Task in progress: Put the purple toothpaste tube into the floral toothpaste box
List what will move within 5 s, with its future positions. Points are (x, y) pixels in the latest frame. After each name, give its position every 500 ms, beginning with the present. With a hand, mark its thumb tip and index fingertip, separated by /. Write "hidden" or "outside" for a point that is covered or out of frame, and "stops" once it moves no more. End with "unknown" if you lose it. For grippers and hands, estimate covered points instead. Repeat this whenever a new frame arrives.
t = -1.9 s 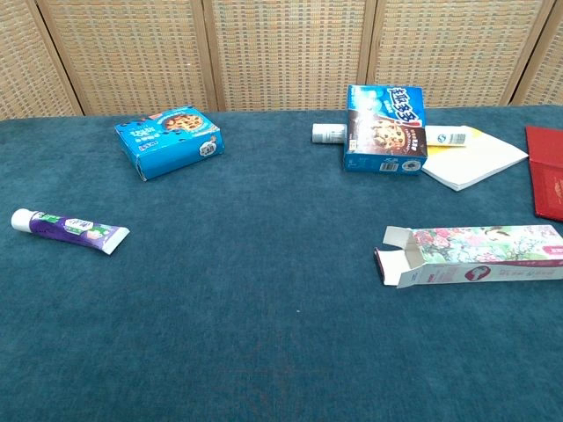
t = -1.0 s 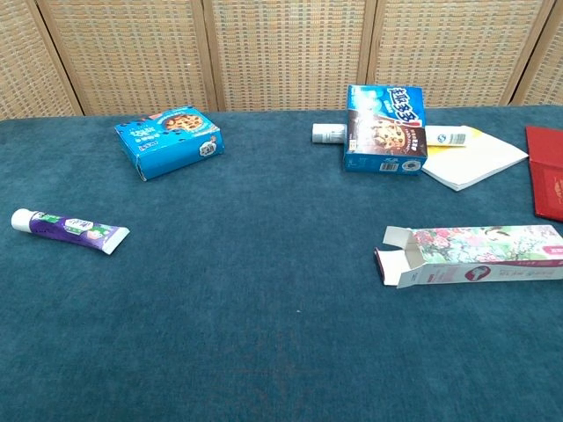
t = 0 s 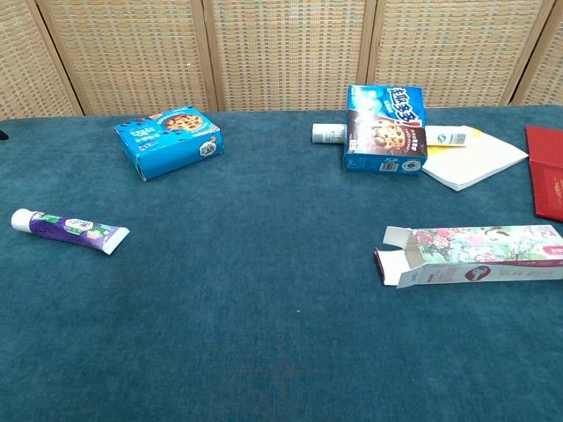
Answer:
purple toothpaste tube: (69, 230) (69, 230) (69, 230) (69, 230) (67, 232) (65, 234) (75, 224) (73, 193) (64, 156) (69, 151) (70, 142)
left robot hand: (0, 207)/(8, 138) (3, 229)/(37, 172) (15, 240)/(51, 195) (32, 243)/(61, 207) (40, 246)/(54, 218) (50, 248)/(46, 226) (63, 235)/(53, 215) (63, 203)/(52, 181) (54, 167)/(40, 142) (56, 161)/(43, 135) (56, 151)/(43, 126)
right robot hand: outside outside outside outside outside outside outside outside outside (561, 268)/(523, 172) (527, 276)/(474, 181)

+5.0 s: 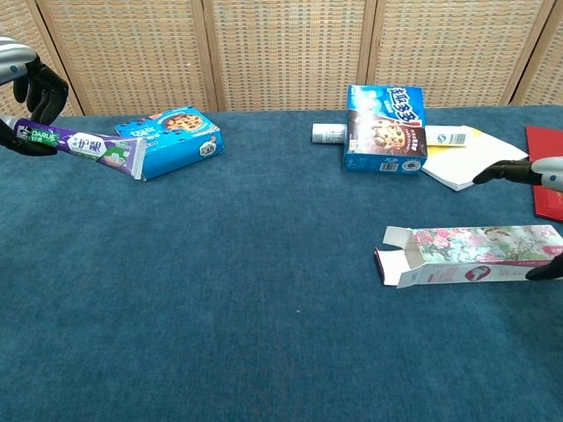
purple toothpaste tube: (70, 142) (69, 141) (67, 144) (67, 143) (85, 128) (114, 116) (144, 125) (172, 139) (177, 144) (186, 152) (203, 162)
floral toothpaste box: (482, 255) (483, 255) (486, 258) (486, 253) (469, 241) (435, 229) (394, 221) (370, 208) (368, 203) (365, 199) (361, 198)
left robot hand: (56, 151)/(43, 126) (55, 150)/(42, 124) (52, 153)/(39, 127) (53, 152)/(40, 126) (71, 138)/(56, 110) (99, 127)/(83, 97) (127, 134)/(112, 104) (154, 148)/(140, 116) (159, 154)/(145, 123) (170, 162)/(155, 132) (188, 172)/(172, 143)
right robot hand: (527, 276)/(474, 181) (503, 285)/(461, 202) (484, 283)/(462, 221) (467, 275)/(461, 229) (448, 261)/(447, 217) (415, 251)/(417, 204) (372, 241)/(376, 193) (348, 228)/(355, 180) (346, 222)/(352, 175) (343, 218)/(350, 170) (339, 217)/(346, 169)

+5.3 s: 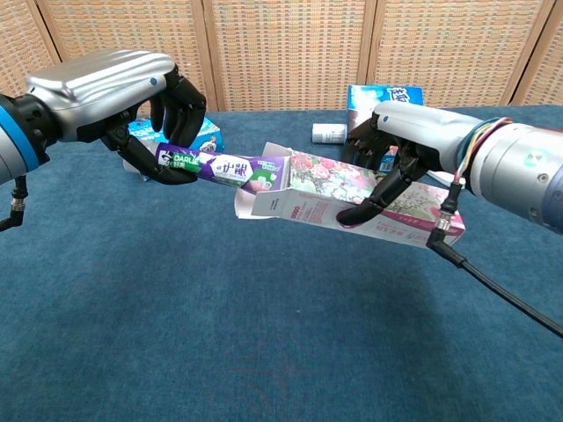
purple toothpaste tube: (212, 166) (226, 161) (240, 158) (256, 157) (260, 154) (263, 150) (259, 136) (252, 114) (242, 87) (245, 77) (248, 79)
floral toothpaste box: (358, 198) (349, 192) (339, 191) (331, 185) (327, 180) (323, 173) (319, 167) (323, 158) (341, 141) (355, 133) (361, 129)
left robot hand: (196, 178)/(179, 149) (212, 174)/(194, 145) (221, 172)/(205, 142) (230, 175)/(222, 142) (231, 170)/(227, 138) (231, 167)/(234, 133) (228, 147)/(233, 116) (225, 126)/(227, 92) (229, 101)/(216, 64) (235, 90)/(219, 56) (236, 94)/(228, 59)
right robot hand: (337, 217)/(345, 169) (328, 208)/(339, 162) (318, 205)/(329, 158) (306, 199)/(319, 151) (303, 192)/(317, 146) (296, 182)/(312, 138) (292, 170)/(312, 131) (300, 153)/(322, 125) (324, 132)/(344, 113) (340, 121)/(358, 106) (345, 114)/(362, 101)

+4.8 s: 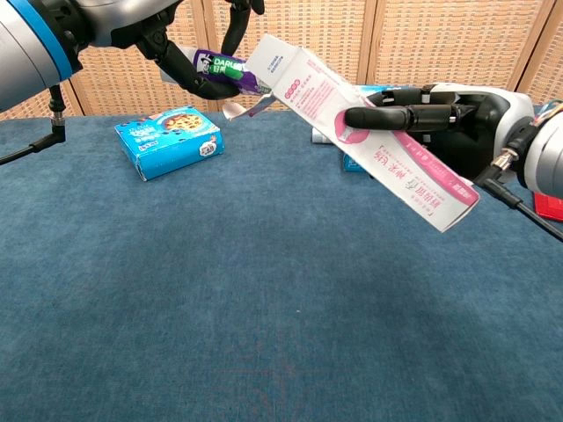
purple toothpaste tube: (249, 77) (247, 81) (250, 47) (274, 3) hidden hidden hidden hidden hidden hidden hidden
floral toothpaste box: (360, 131) (362, 126) (366, 106) (376, 88) (393, 80) (463, 70) (541, 32) (554, 45) (527, 133) (543, 200) (543, 238)
left robot hand: (238, 91)/(225, 57) (232, 98)/(233, 62) (240, 72)/(245, 26) (243, 78)/(252, 0) (245, 25)/(246, 0) (145, 12)/(150, 0) (87, 46)/(92, 0) (82, 66)/(89, 0) (62, 102)/(76, 0) (28, 128)/(55, 7) (4, 155)/(36, 27)
right robot hand: (345, 117)/(362, 104) (345, 109)/(362, 97) (351, 82)/(362, 90) (362, 60)/(366, 83) (384, 55)/(385, 76) (458, 53)/(449, 69) (547, 6)/(519, 17) (555, 29)/(545, 21) (527, 138)/(527, 100) (546, 220)/(548, 172) (545, 260)/(547, 205)

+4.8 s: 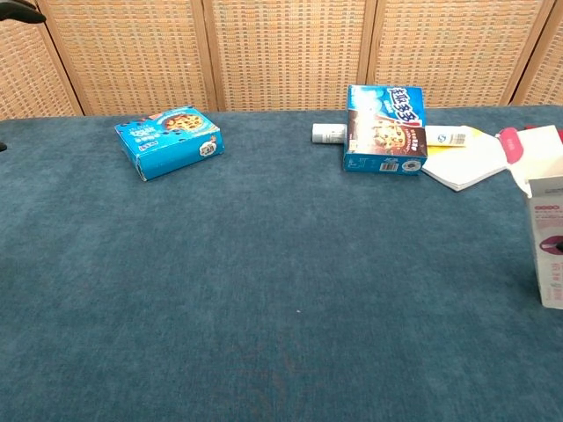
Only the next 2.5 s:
floral toothpaste box: (560, 227) (518, 254) (487, 280) (463, 302) stops
left robot hand: (6, 147)/(46, 18) (0, 167)/(20, 40) (0, 174)/(20, 48) (0, 180)/(19, 55) outside outside
right robot hand: (557, 245)/(561, 193) (528, 283)/(523, 222) (521, 297)/(500, 209) (515, 309)/(482, 200) outside outside

